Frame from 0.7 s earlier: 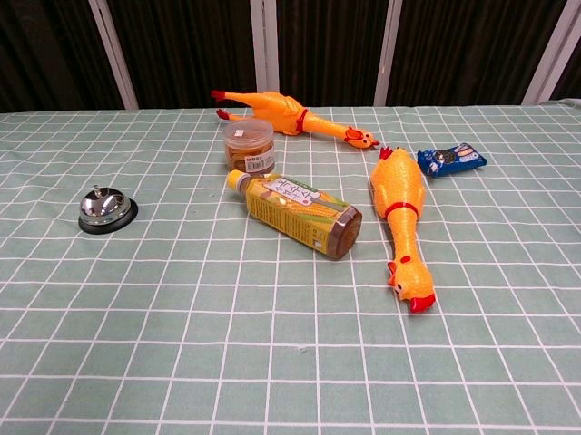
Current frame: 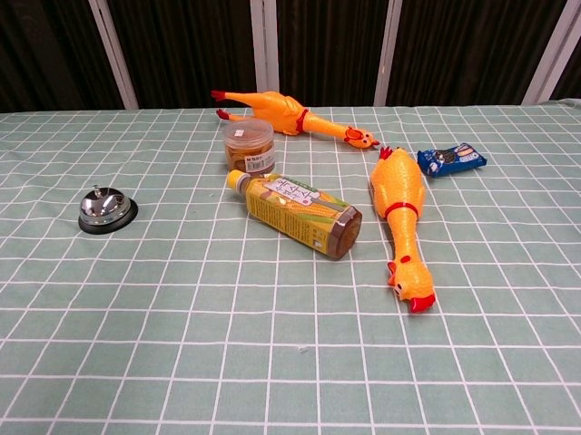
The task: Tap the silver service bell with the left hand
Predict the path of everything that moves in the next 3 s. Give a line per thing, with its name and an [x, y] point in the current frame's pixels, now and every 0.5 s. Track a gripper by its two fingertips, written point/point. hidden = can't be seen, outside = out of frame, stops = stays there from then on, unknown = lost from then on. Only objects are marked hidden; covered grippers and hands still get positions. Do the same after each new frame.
left gripper: outside outside [33, 138]/[0, 198] [95, 170]/[50, 225] [109, 183]/[68, 232] outside outside

